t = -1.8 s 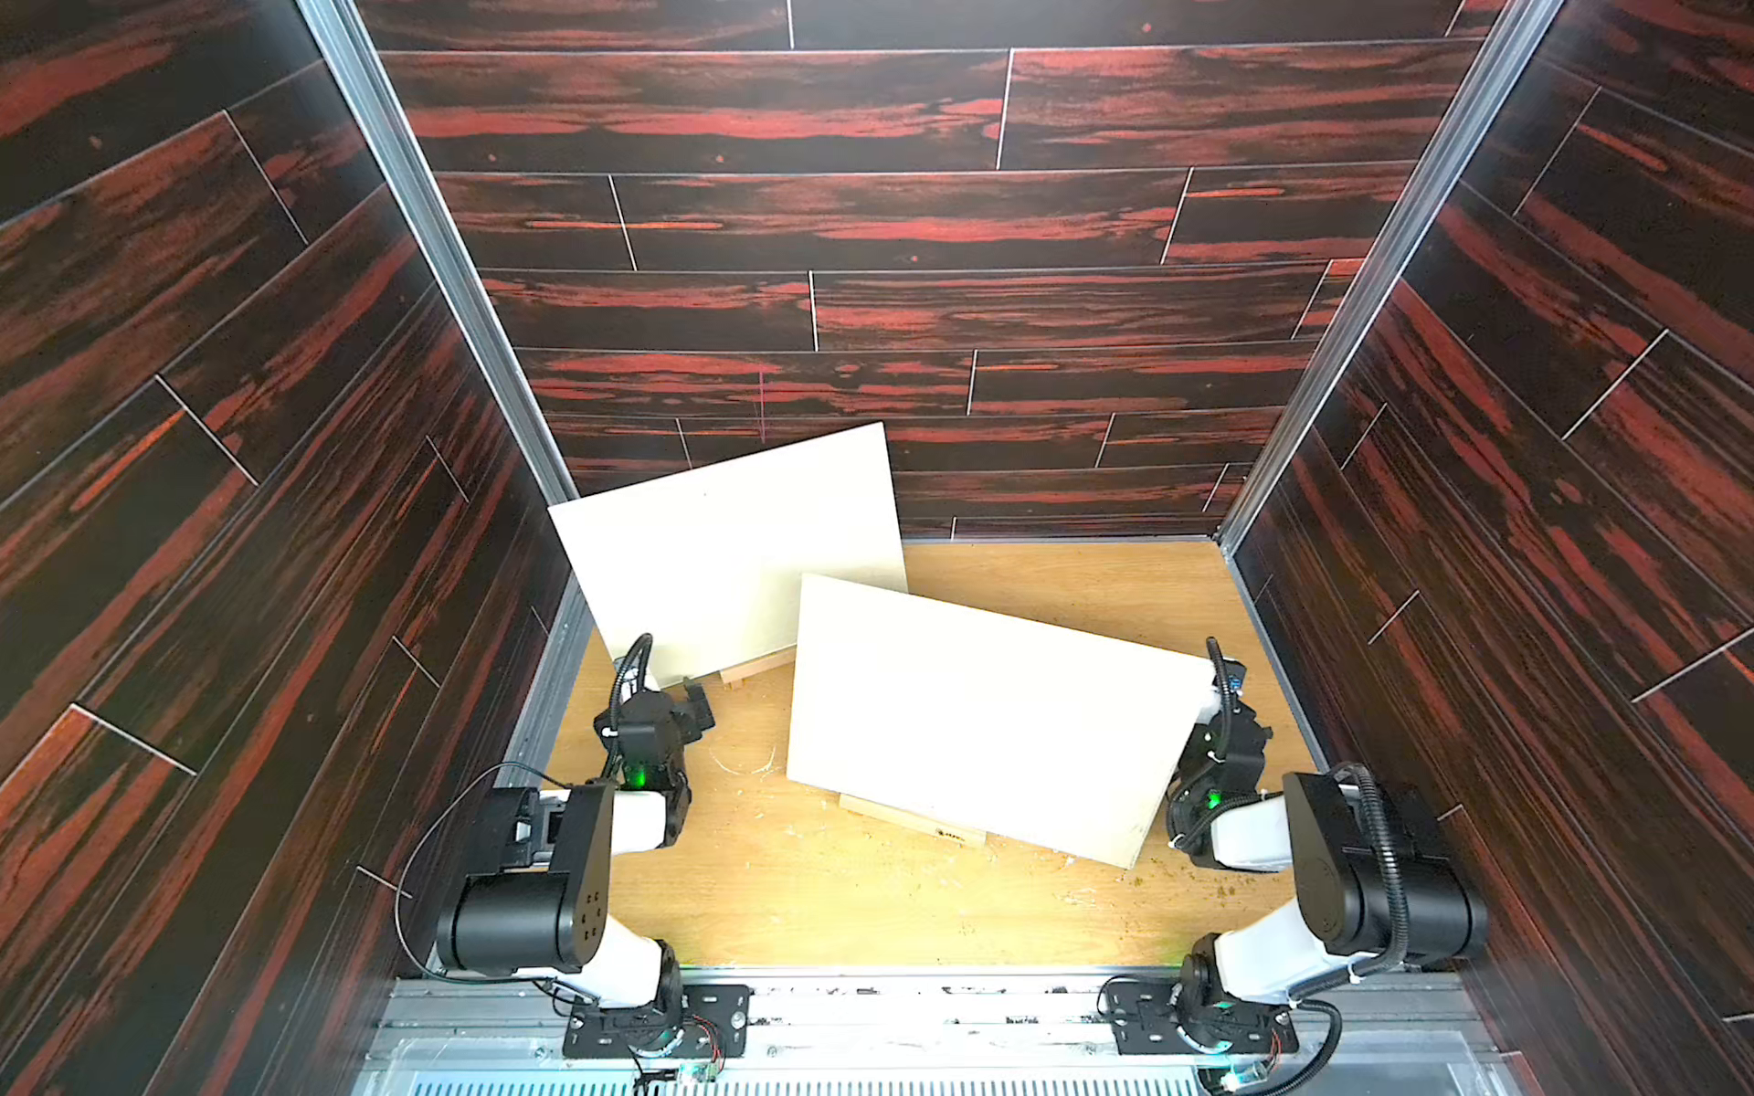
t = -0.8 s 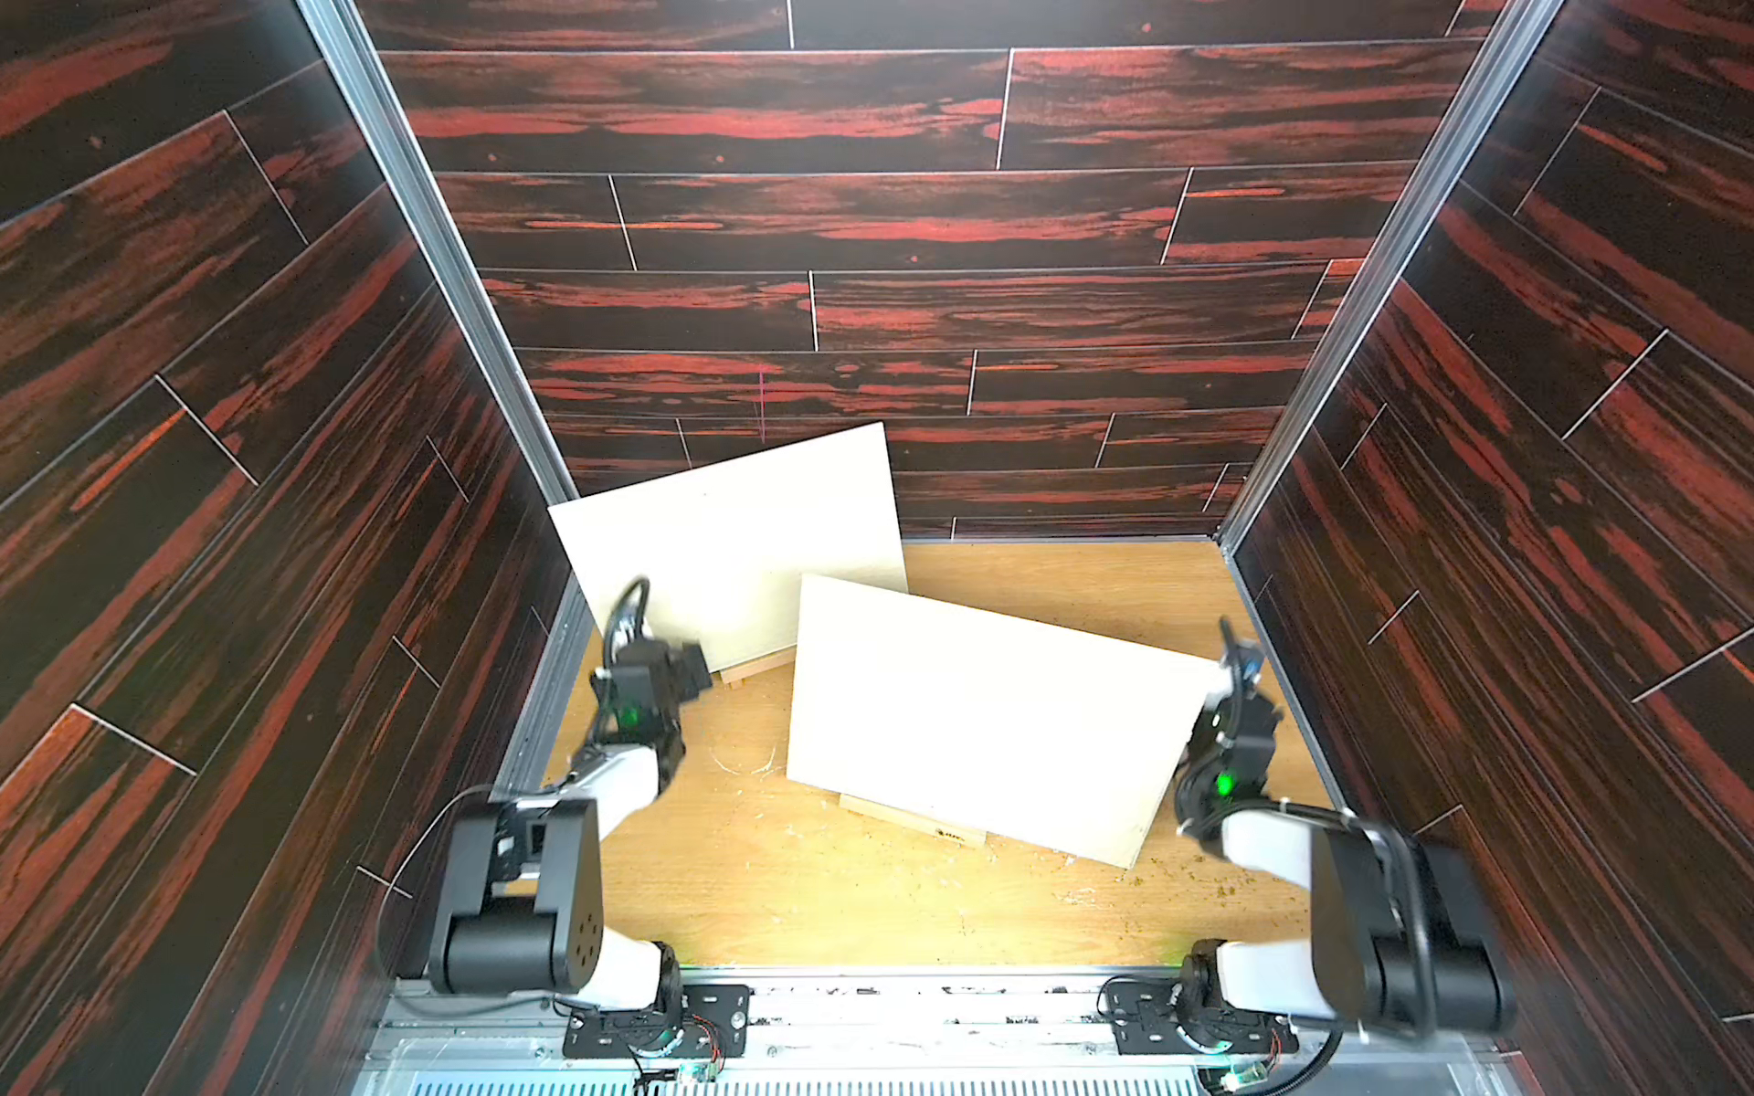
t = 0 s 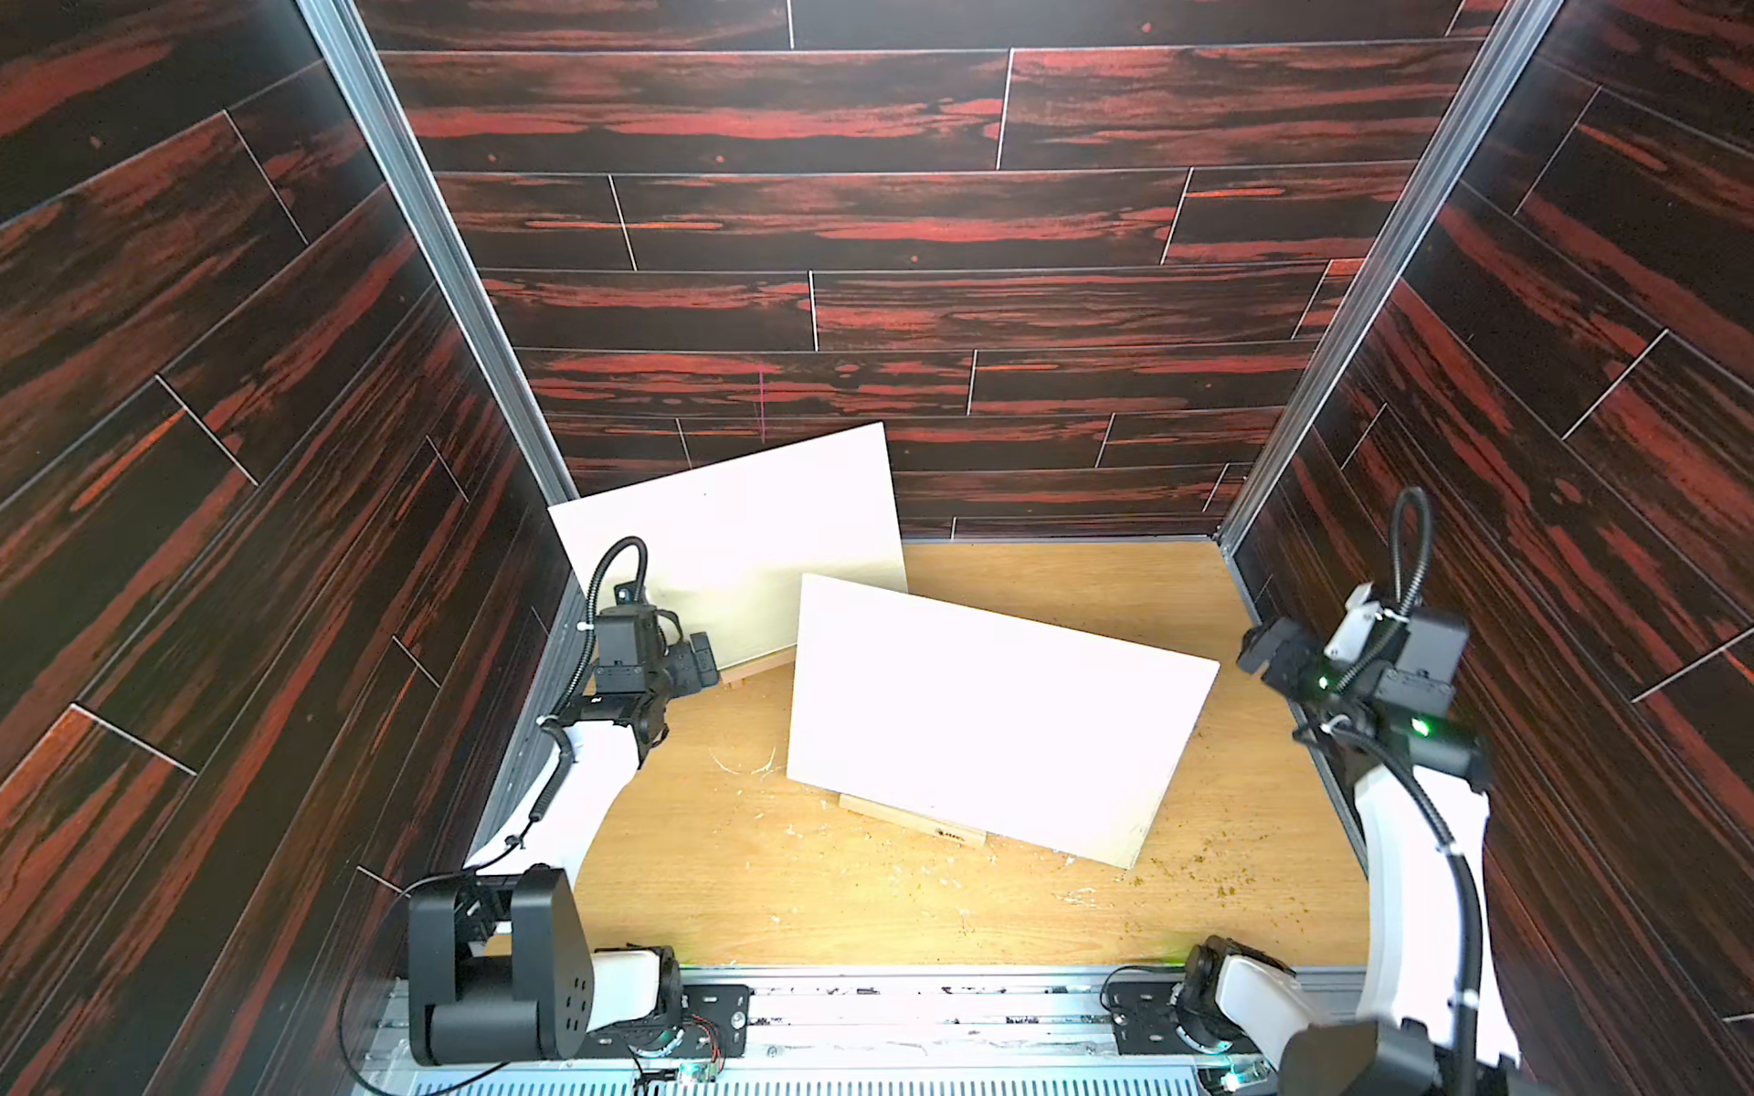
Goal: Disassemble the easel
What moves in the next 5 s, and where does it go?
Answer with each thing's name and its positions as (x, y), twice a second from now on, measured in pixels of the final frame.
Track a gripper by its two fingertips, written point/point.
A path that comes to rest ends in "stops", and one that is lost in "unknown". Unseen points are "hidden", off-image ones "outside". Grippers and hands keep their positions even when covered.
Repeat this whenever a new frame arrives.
pale plywood board: (987, 718) (987, 718) (987, 718) (982, 718) (970, 715) (956, 710) (945, 706) stops
robot's left gripper: (635, 663)/(700, 647) (650, 676)/(714, 661) (662, 683)/(725, 668) (664, 688)/(727, 674) (664, 699)/(727, 684) (647, 719)/(711, 696) (646, 747)/(706, 719) (688, 741)/(740, 725) (725, 738)/(765, 728) (753, 736)/(790, 733) (764, 738)/(792, 743)
robot's right gripper: (1250, 634)/(1318, 677) (1210, 705)/(1272, 750) (1155, 734)/(1206, 766) (1120, 732)/(1175, 752) (1110, 710)/(1166, 730) (1085, 684)/(1141, 699) (1073, 667)/(1127, 679) (1075, 665)/(1131, 678) (1065, 744)/(1111, 758) (1046, 784)/(1083, 798) (1006, 820)/(1044, 825)

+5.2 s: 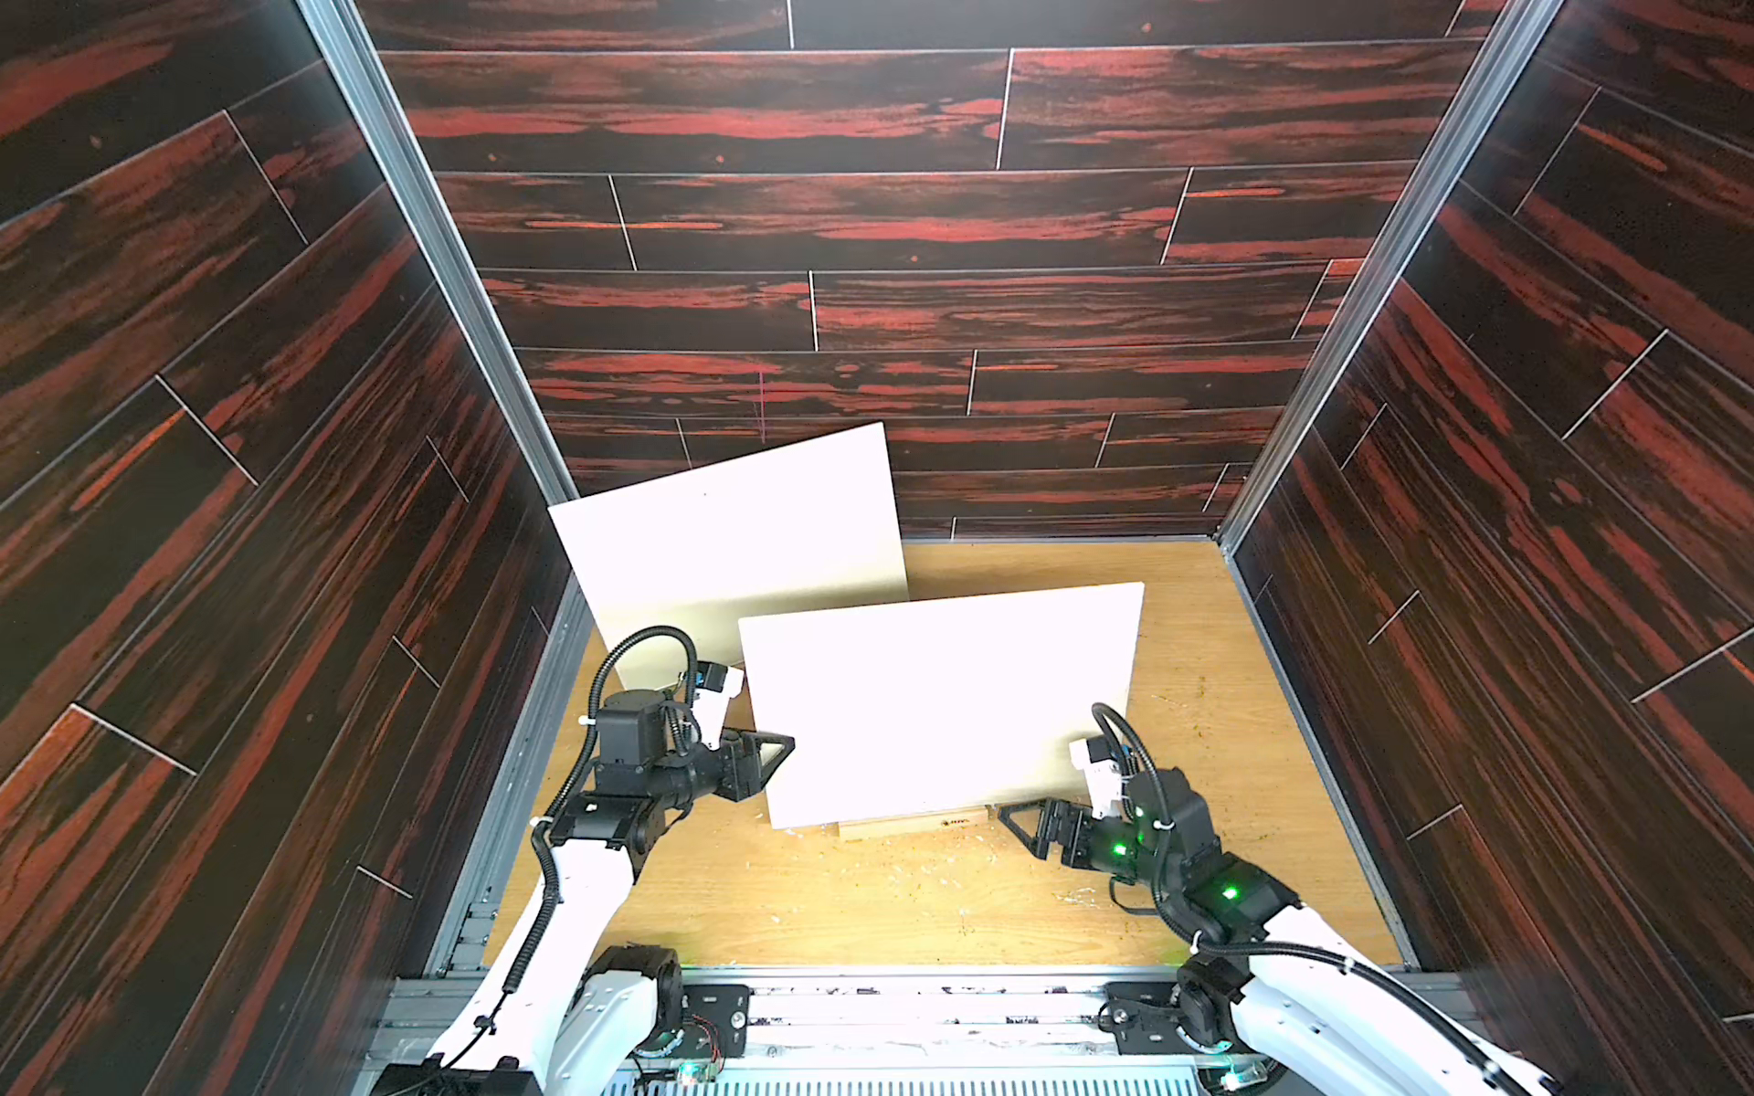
pale plywood board: (943, 701) (946, 701) (947, 694) (943, 670) (946, 653) (948, 636) (948, 627) (946, 625) stops
small wooden easel: (907, 726) (908, 726) (909, 719) (907, 698) (912, 681) (916, 667) stops
robot's left gripper: (767, 737)/(791, 742) (771, 728)/(788, 733) (776, 715)/(796, 722) (774, 698)/(793, 703) (784, 676)/(798, 680) (804, 665)/(811, 669) (812, 673)/(817, 676) stops
robot's right gripper: (999, 814)/(1039, 822) (999, 798)/(1034, 809) (992, 800)/(1027, 810) (989, 761)/(1024, 774) (993, 737)/(1024, 751) (994, 725)/(1022, 735) (998, 719)/(1024, 729) (1016, 700)/(1040, 717) (1026, 683)/(1045, 702) (1030, 660)/(1045, 678) (1026, 652)/(1038, 671)

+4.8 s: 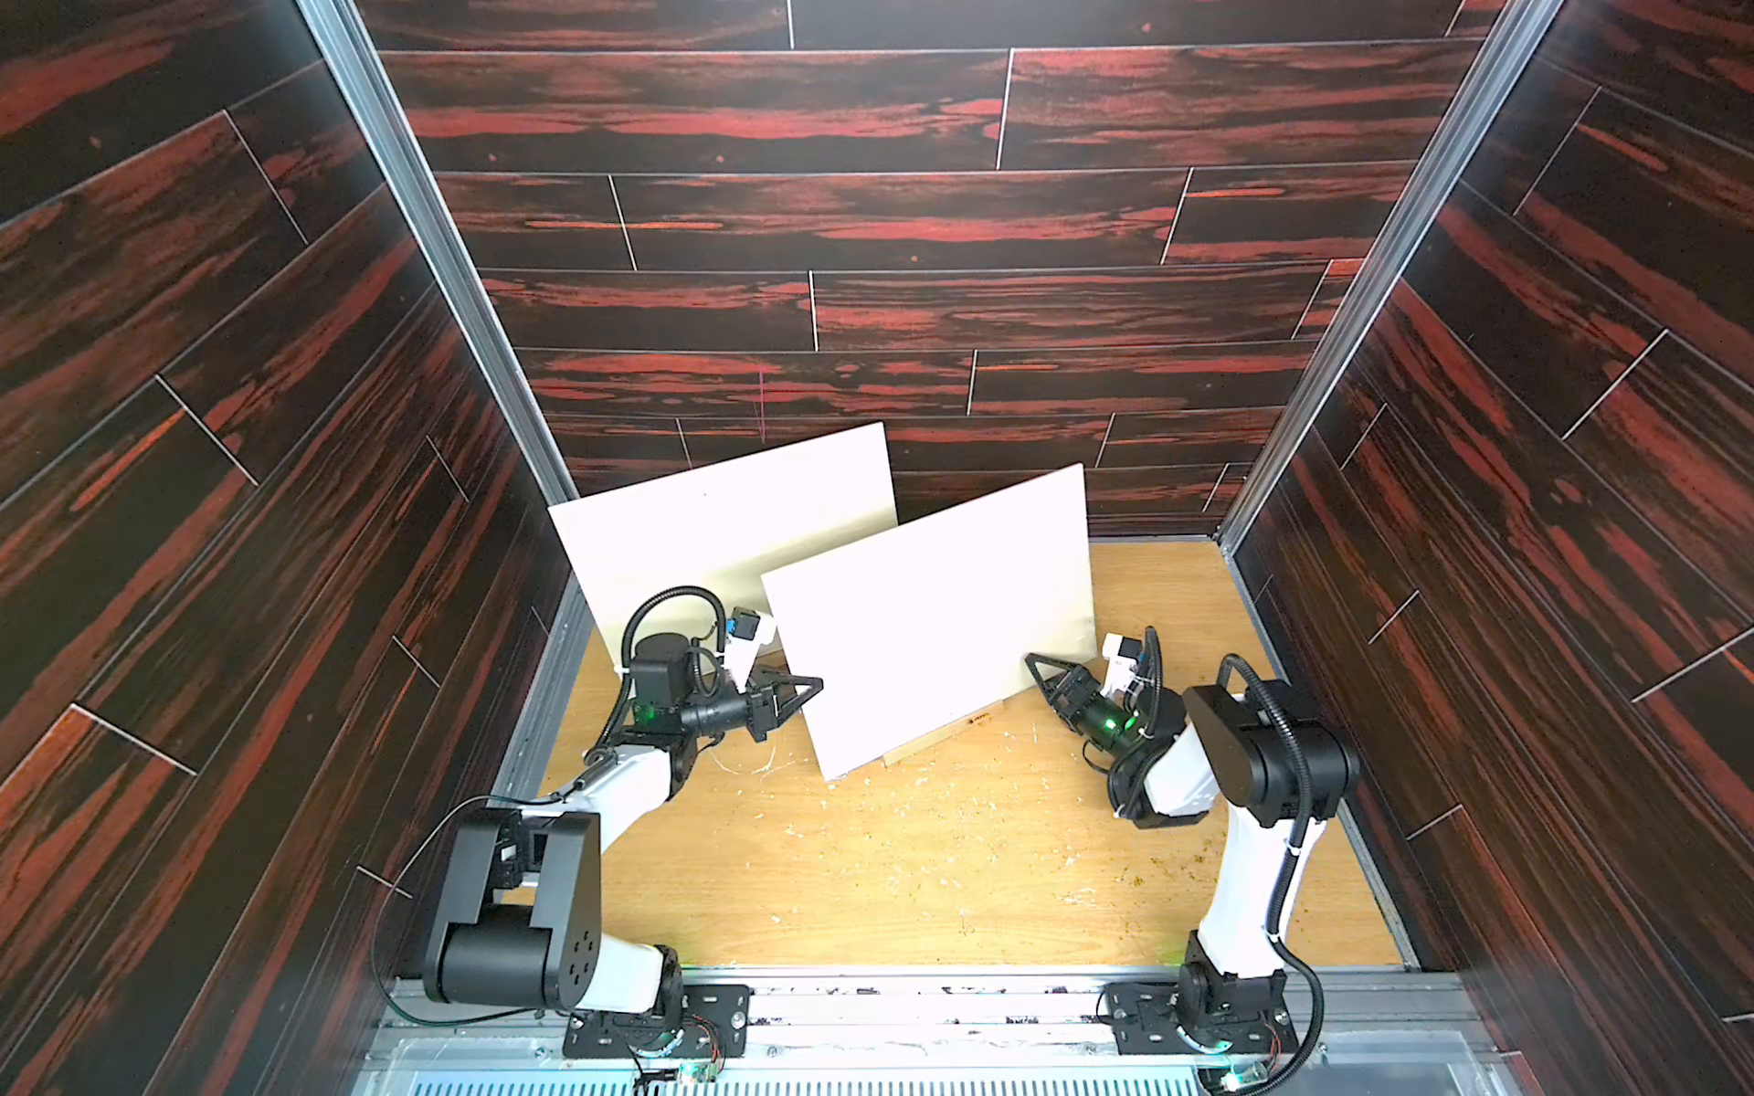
pale plywood board: (940, 619) (937, 611) (937, 608) (937, 601) (944, 621) (946, 664) (944, 679) (941, 682) (940, 684) (945, 705) (956, 747)
robot's left gripper: (816, 681)/(820, 684) (817, 675)/(820, 678) (818, 671)/(821, 674) (817, 663)/(821, 666) (822, 679)/(826, 683) (827, 724)/(830, 727) (822, 731)/(826, 734) (820, 738)/(824, 741) (820, 741)/(824, 743) (820, 750)/(824, 751) (824, 770)/(827, 770)
robot's right gripper: (1029, 658)/(1042, 676) (1025, 649)/(1037, 668) (1022, 643)/(1034, 663) (1024, 635)/(1037, 655) (1036, 654)/(1049, 673) (1038, 717)/(1052, 742) (1028, 694)/(1049, 716) (1090, 625)/(1127, 647) (1068, 611)/(1095, 622) (1048, 661)/(1072, 667) (1066, 712)/(1100, 724)

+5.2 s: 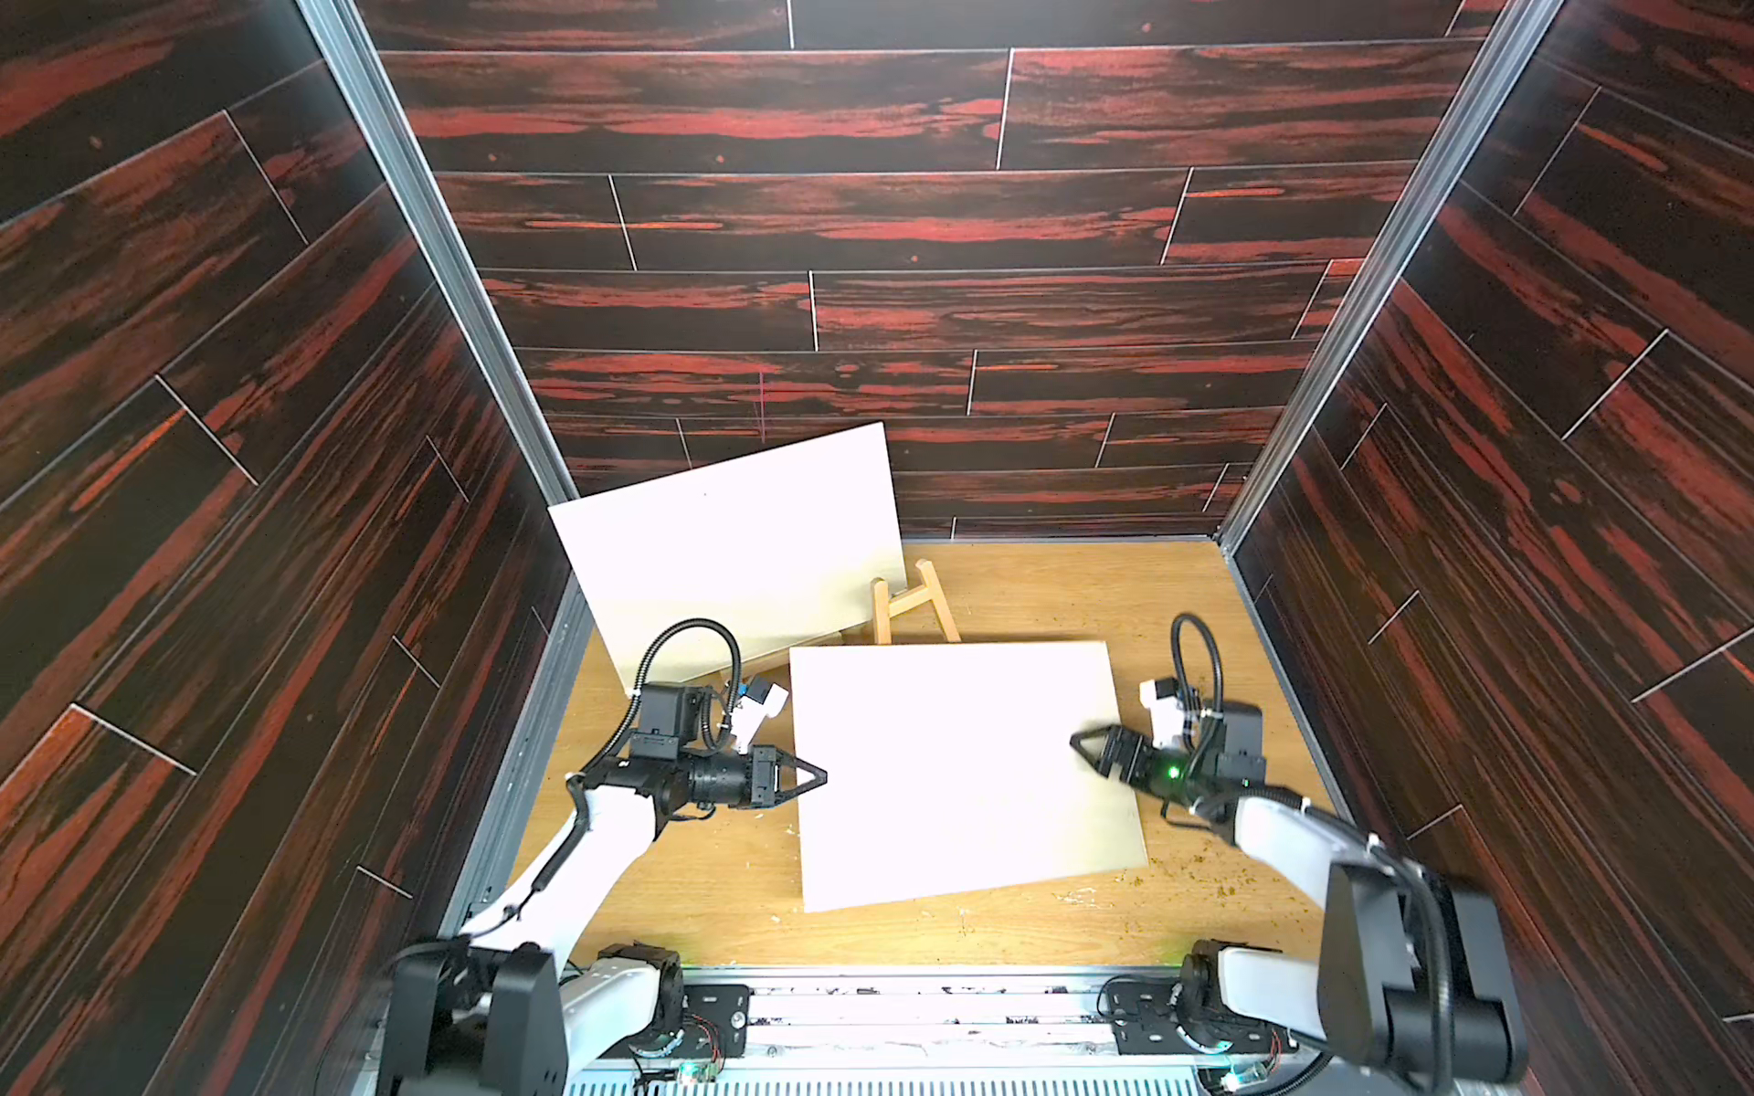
pale plywood board: (962, 767) (971, 790) (1004, 795) (1043, 795) (1085, 795) (1124, 805) (1146, 808) (1154, 813) (1159, 821) stops
robot's left gripper: (824, 778)/(827, 777) (829, 788)/(834, 786) (849, 795)/(855, 792) (882, 790)/(889, 787) (940, 783)/(949, 780) (981, 797)/(991, 794) (992, 797)/(1004, 793) (1004, 806)/(1016, 802) (1009, 817)/(1021, 813) (1006, 819)/(1020, 815) (988, 821)/(1037, 815)
robot's right gripper: (1069, 740)/(1105, 756) (1083, 765)/(1134, 799) (1100, 752)/(1155, 790) (1086, 724)/(1135, 757) (1078, 723)/(1122, 755) stops

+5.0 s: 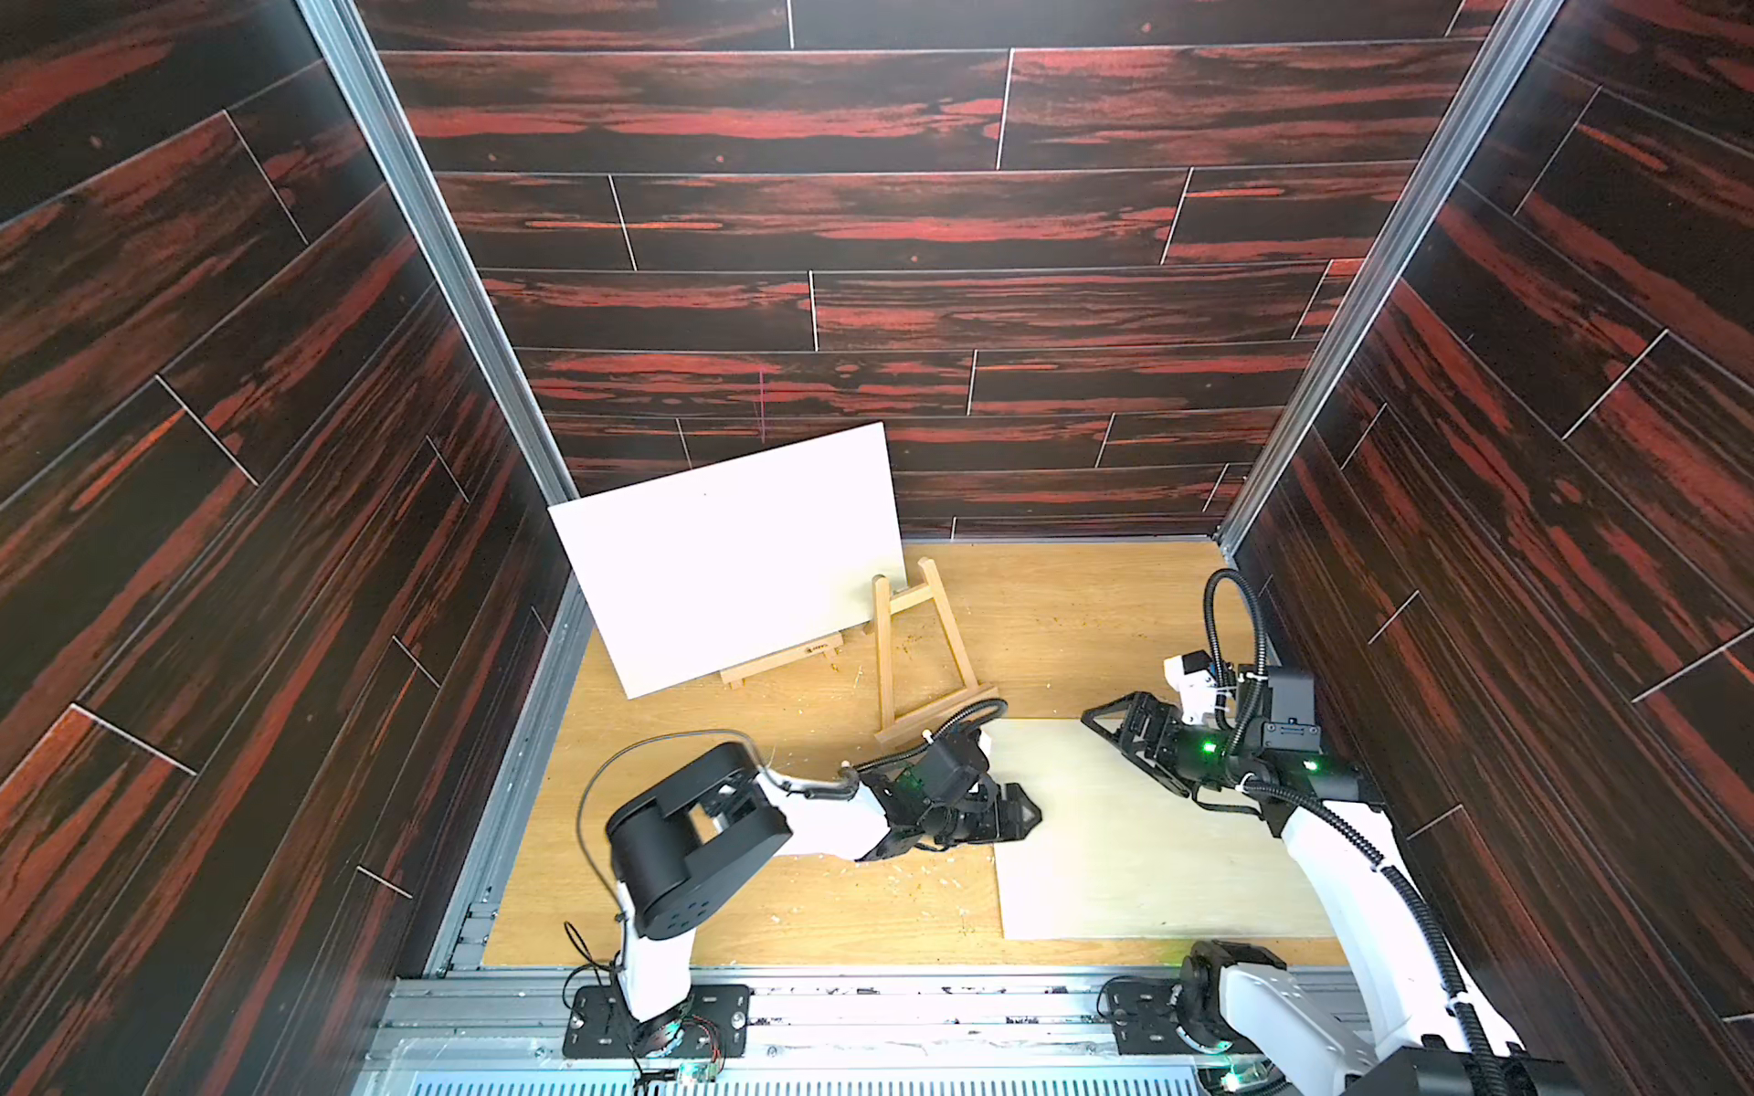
small wooden easel: (924, 660) (924, 660) (924, 660) (924, 660) (924, 660) (926, 660) (926, 660) (921, 666) (914, 675) (903, 682) (884, 699)
robot's left gripper: (988, 821)/(1037, 815) (926, 815)/(991, 815) (821, 763)/(892, 761) (756, 755)/(827, 749) (747, 744)/(814, 734) (755, 741)/(820, 730) (755, 741)/(820, 729) (754, 737)/(817, 725) (742, 735)/(803, 718) (733, 710)/(787, 690) (797, 675)/(823, 662)
robot's right gripper: (1084, 717)/(1123, 749) (1076, 714)/(1114, 744) (1004, 688)/(1050, 695) (962, 670)/(1006, 658) (951, 662)/(981, 648) (949, 655)/(969, 643) (951, 662)/(963, 653) (948, 663)/(957, 655) (947, 665)/(956, 656) (935, 671)/(944, 661) (913, 697)/(921, 686)

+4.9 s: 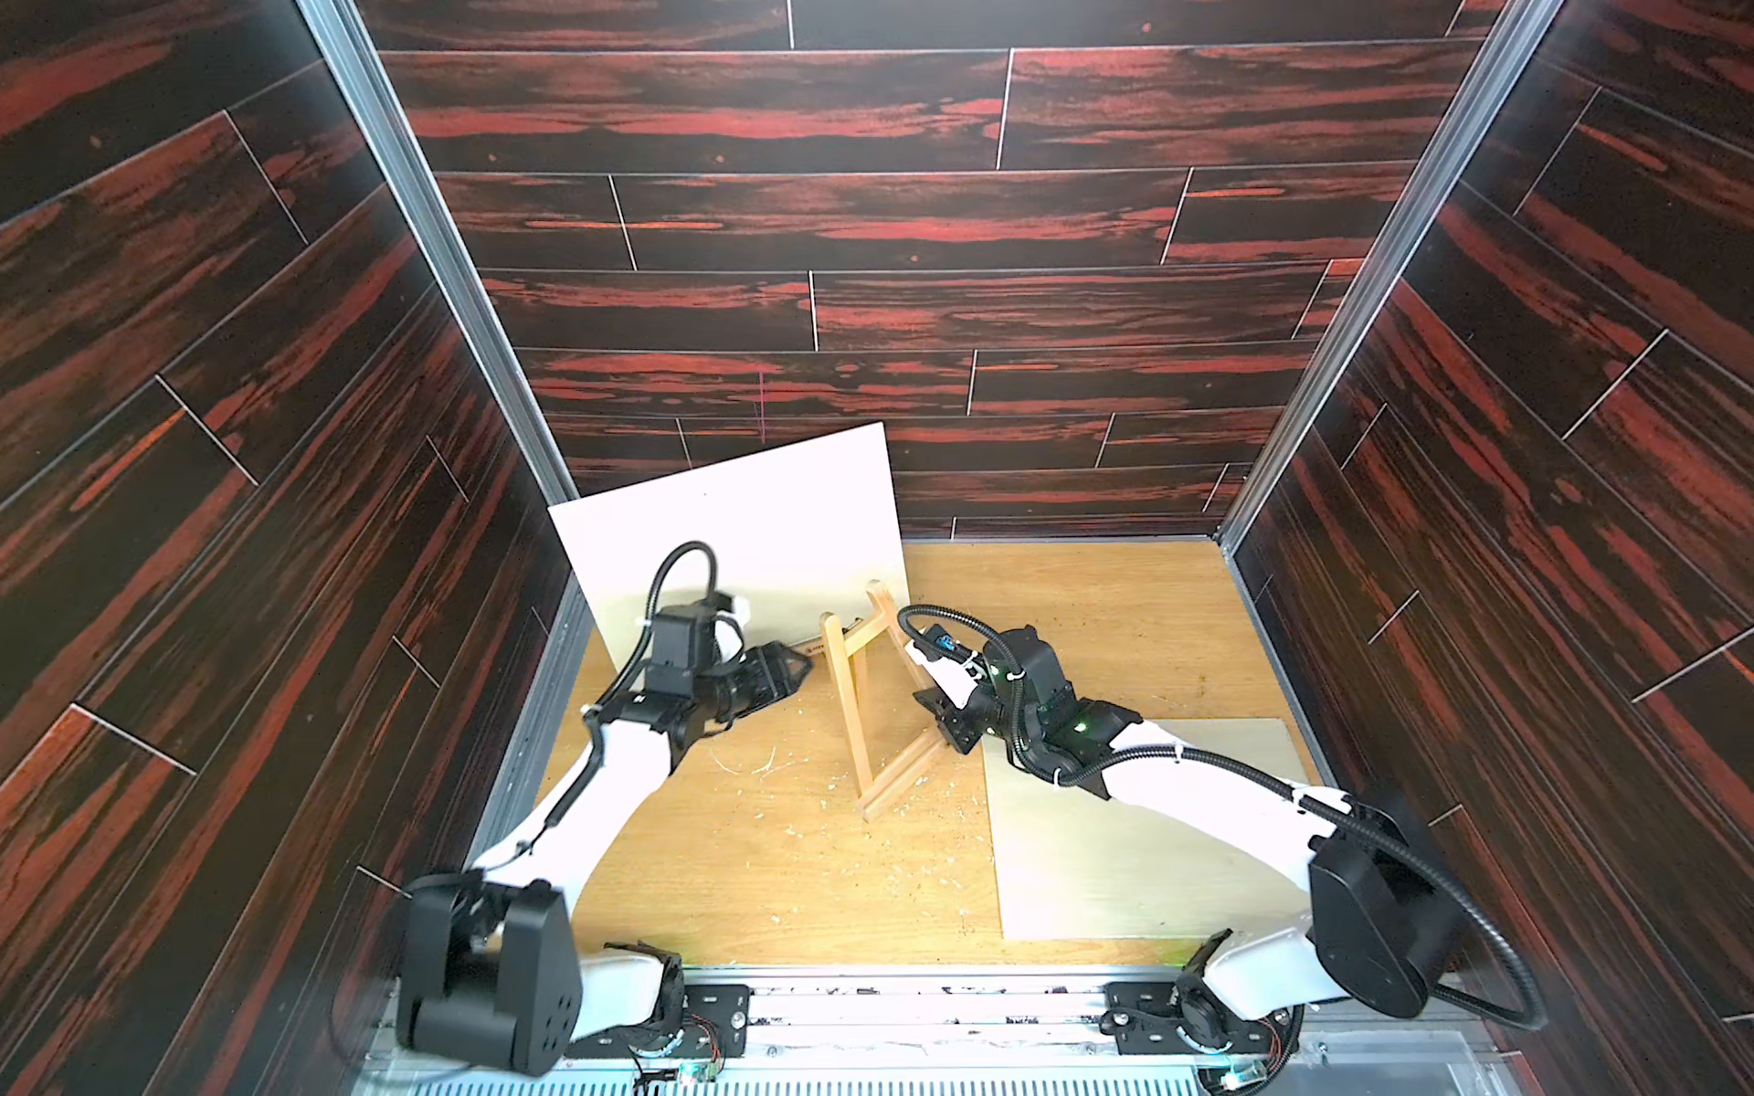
small wooden easel: (885, 701) (877, 692) (868, 692) (873, 746) (876, 766) (870, 763) (853, 779) (847, 792) stops
robot's left gripper: (778, 678)/(811, 662) (823, 691)/(842, 681) (855, 730)/(874, 720) (856, 791)/(875, 781) (837, 817)/(859, 807) (766, 815)/(800, 800) (728, 796)/(771, 777) (726, 795)/(770, 776) (729, 798)/(772, 779) (776, 791)/(821, 773) (849, 781)/(895, 770)
robot's right gripper: (915, 695)/(924, 685) (904, 689)/(913, 679) (896, 682)/(906, 672) (901, 756)/(912, 749) (908, 785)/(919, 780) (905, 781)/(917, 778) (890, 798)/(903, 795) (885, 815)/(898, 812) (876, 815)/(900, 810) (904, 777)/(951, 778) (960, 777)/(1007, 790)

